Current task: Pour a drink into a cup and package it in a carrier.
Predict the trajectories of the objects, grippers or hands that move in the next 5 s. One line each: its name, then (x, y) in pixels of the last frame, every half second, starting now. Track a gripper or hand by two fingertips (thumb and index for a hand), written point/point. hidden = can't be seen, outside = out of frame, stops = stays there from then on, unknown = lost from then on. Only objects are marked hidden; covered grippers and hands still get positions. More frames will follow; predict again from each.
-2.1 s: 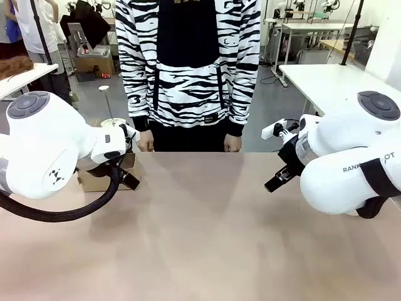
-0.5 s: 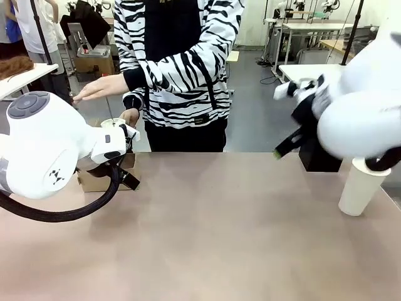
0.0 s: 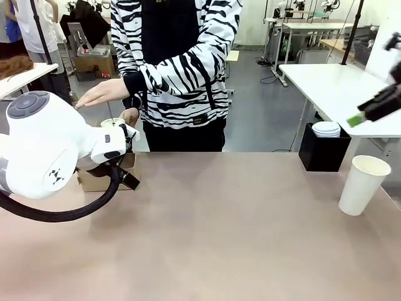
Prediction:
glass French press: (117, 140) (117, 140) (117, 140) (117, 140) (117, 140) (117, 140) (117, 140) (117, 140) (117, 140) (117, 140) (124, 121)
hand on the left: (122, 119)/(126, 126) (122, 119)/(126, 126) (122, 119)/(126, 126) (122, 119)/(126, 126) (122, 119)/(126, 126) (122, 119)/(126, 126) (123, 119)/(127, 127) (123, 119)/(127, 127) outside outside (130, 100)/(133, 107)
hand on the right: (88, 100)/(75, 106) (93, 106)/(80, 112) (94, 108)/(81, 114) (96, 111)/(83, 116) (97, 113)/(85, 118) (99, 114)/(87, 119) (104, 116)/(93, 118) (106, 117)/(95, 118) (107, 116)/(95, 118) (107, 115)/(96, 118) (114, 94)/(103, 99)
robot's right gripper: (357, 111)/(345, 122) (367, 126)/(366, 137) (373, 124)/(370, 135) outside outside (398, 168)/outside (386, 179)/(393, 196) (386, 178)/(392, 193) (375, 173)/(378, 186) (370, 174)/(373, 186) (362, 176)/(367, 190)

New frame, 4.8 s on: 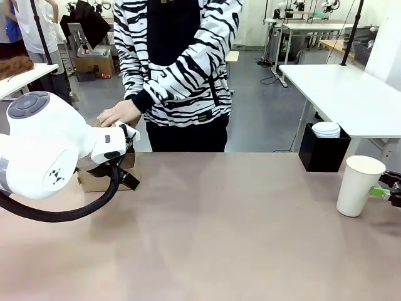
white paper cup: (359, 185) (355, 186) (353, 187) (352, 189) (324, 169) (296, 149) (268, 129) (254, 136) (246, 140) stops
glass French press: (118, 140) (133, 93) (128, 73) (123, 79) (138, 76) (154, 74) (170, 71) (193, 79) (212, 91) (218, 106) (220, 111)
hand on the left: (124, 119)/(128, 127) (139, 71)/(142, 78) (132, 48)/(135, 57) (127, 53)/(130, 61) (138, 51)/(140, 60) (149, 50)/(150, 59) (160, 48)/(160, 58) (184, 57)/(182, 67) (204, 68)/(201, 79) (219, 81)/(213, 93) (230, 84)/(221, 97)
hand on the right: (108, 114)/(97, 119) (123, 64)/(111, 70) (119, 35)/(107, 38) (111, 41)/(98, 46) (133, 41)/(119, 42) (155, 41)/(141, 37) (177, 41)/(162, 33) (195, 45)/(194, 47) (211, 55)/(222, 61) (223, 72)/(242, 88) (229, 79)/(252, 102)
robot's right gripper: (366, 176)/(371, 189) (353, 177)/(360, 191) (342, 178)/(350, 193) (338, 180)/(345, 193) (339, 177)/(344, 189) (325, 134)/(324, 140) (261, 124)/(254, 128) (245, 133)/(235, 139) stops

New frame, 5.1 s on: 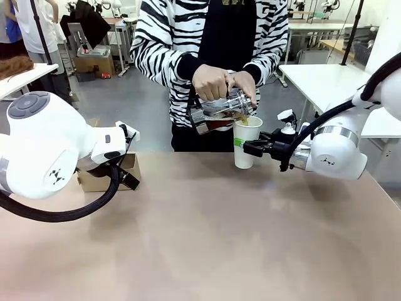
glass French press: (221, 112) (222, 111) (224, 111) (225, 112) (210, 117) (156, 127) (124, 137) (116, 142) stops
hand on the left: (232, 84)/(223, 98) (237, 84)/(229, 96) (240, 84)/(233, 95) (234, 86)/(227, 98) (202, 97)/(199, 108) (156, 105)/(156, 115) (130, 115)/(132, 123) (134, 126)/(136, 133) (150, 137)/(149, 143) (166, 148)/(162, 153) (180, 149)/(176, 154)
hand on the right: (230, 80)/(253, 104) (234, 83)/(256, 107) (236, 84)/(259, 107) (231, 81)/(255, 102) (203, 80)/(219, 90) (155, 95)/(151, 100) (125, 107)/(113, 111) (150, 115)/(142, 119) (203, 118)/(203, 123) (256, 122)/(264, 128) (290, 119)/(299, 125)

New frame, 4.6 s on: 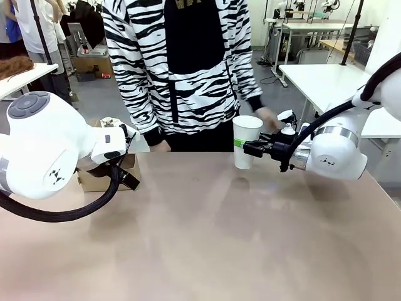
white plastic lid: hidden hidden hidden (315, 105) (249, 118) (248, 122) stops
hand on the left: (169, 150)/(165, 156) (183, 149)/(178, 154) (198, 146)/(194, 151) (218, 139)/(220, 150) (235, 132)/(239, 167) (235, 129)/(242, 162) (235, 129)/(241, 164) (212, 136)/(215, 161) (175, 147)/(175, 151) (118, 120)/(122, 126) (115, 119)/(121, 125)
hand on the right: (266, 123)/(276, 129) (296, 118)/(305, 125) (320, 111)/(331, 117) (306, 104)/(324, 106) (240, 120)/(253, 129) (230, 121)/(237, 129) (232, 117)/(239, 128) (241, 117)/(248, 126) (253, 124)/(258, 130) outside (263, 134)/(268, 139)

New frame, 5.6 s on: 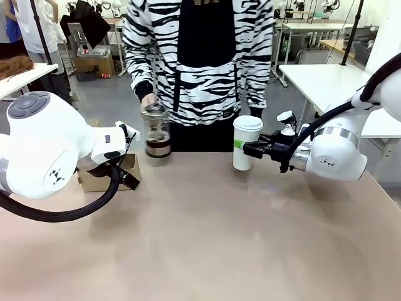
white paper cup: (246, 143) (247, 135) (247, 127) (250, 81) (251, 55) stops
glass French press: (157, 130) (207, 113) (258, 96) (281, 81) (294, 73) hidden hidden hidden hidden hidden hidden
white plastic lid: (248, 124) (249, 114) (249, 104) (253, 48) (255, 16) (255, 19) stops
hand on the left: (150, 104)/(152, 111) (200, 97)/(200, 103) (249, 90)/(247, 96) (276, 78)/(273, 85) (291, 71)/(288, 79) outside outside outside outside outside outside
robot's left gripper: (137, 189)/(116, 175) (137, 189)/(116, 175) (137, 189)/(116, 175) (137, 189)/(116, 175) (137, 189)/(116, 175) (137, 189)/(116, 175) (137, 189)/(116, 175) (129, 169)/(105, 155) (110, 124)/(79, 116) (116, 118)/(84, 114) (113, 122)/(81, 120)
robot's right gripper: (243, 137)/(234, 142) (243, 137)/(234, 142) (245, 119)/(235, 124) (246, 62)/(233, 64) (250, 50)/(236, 52) stops

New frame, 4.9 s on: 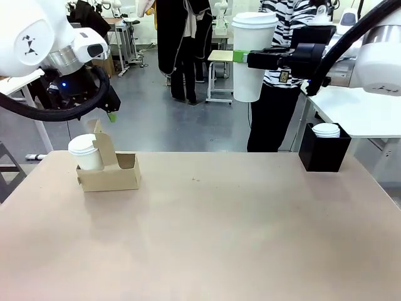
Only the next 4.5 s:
cardboard cup carrier: (108, 167) (108, 167) (108, 167) (108, 167) (108, 166) (115, 165) (131, 163) (164, 186) (185, 204) (195, 213)
white cup with lid: (88, 159) (88, 159) (88, 159) (88, 159) (88, 159) (94, 157) (109, 154) (143, 175) (164, 193) (175, 202)
hand on the right: outside outside outside outside outside outside outside (274, 86)/(276, 91) outside (261, 97)/(263, 100)
robot's left gripper: (114, 121)/(82, 118) (114, 123)/(83, 125) (105, 131)/(96, 132) (102, 131)/(99, 131) (101, 131)/(101, 132) (102, 130)/(101, 130) (117, 117)/(117, 117) (163, 142)/(162, 142) (191, 167)/(190, 167) (200, 176)/(200, 176)

